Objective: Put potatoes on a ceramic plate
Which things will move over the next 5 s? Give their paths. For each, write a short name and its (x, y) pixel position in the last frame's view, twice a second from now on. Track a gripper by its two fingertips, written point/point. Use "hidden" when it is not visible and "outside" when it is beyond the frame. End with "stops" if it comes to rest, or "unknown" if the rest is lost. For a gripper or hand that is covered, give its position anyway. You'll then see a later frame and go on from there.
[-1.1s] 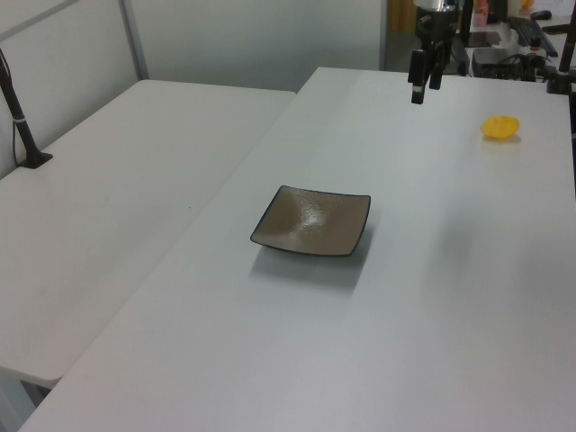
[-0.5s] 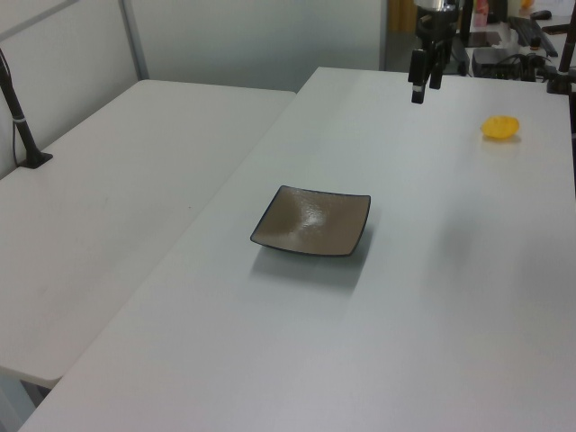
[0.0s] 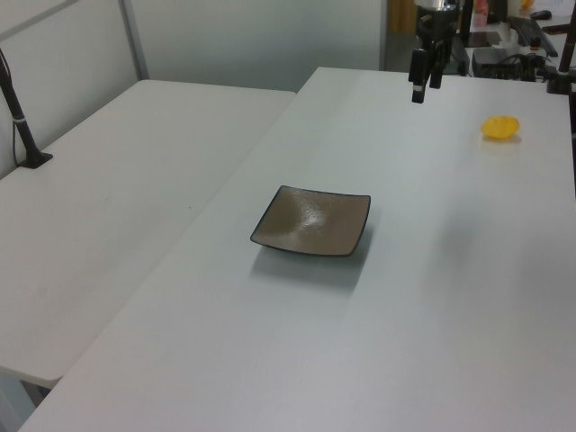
yellow potato: (500, 127) (500, 127) (500, 127) (500, 127) (500, 127) (500, 127) (500, 126) (497, 124) (459, 116) (422, 129) (389, 142)
gripper: (434, 90)/(419, 103) (441, 73)/(433, 90) (472, 52)/(470, 72) (491, 63)/(497, 82) (494, 91)/(502, 109) (500, 105)/(508, 123) (500, 120)/(508, 135) (500, 122)/(506, 134) (466, 115)/(467, 128) (426, 126)/(423, 139) (397, 142)/(388, 152)

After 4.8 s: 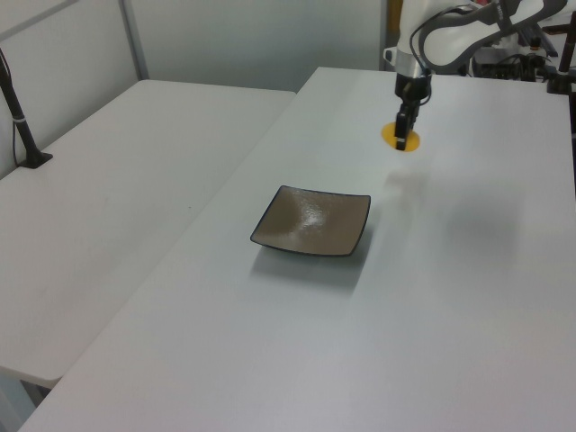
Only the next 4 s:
yellow potato: (400, 137) (372, 151) (342, 184) (296, 228) (323, 213) (308, 226) stops
gripper: (408, 139)/(403, 150) (382, 150)/(370, 160) (352, 186)/(337, 193) (351, 183)/(329, 194) (369, 172)/(348, 185) (422, 137)/(413, 156) (434, 134)/(425, 153) (437, 130)/(426, 147) (436, 129)/(426, 146)

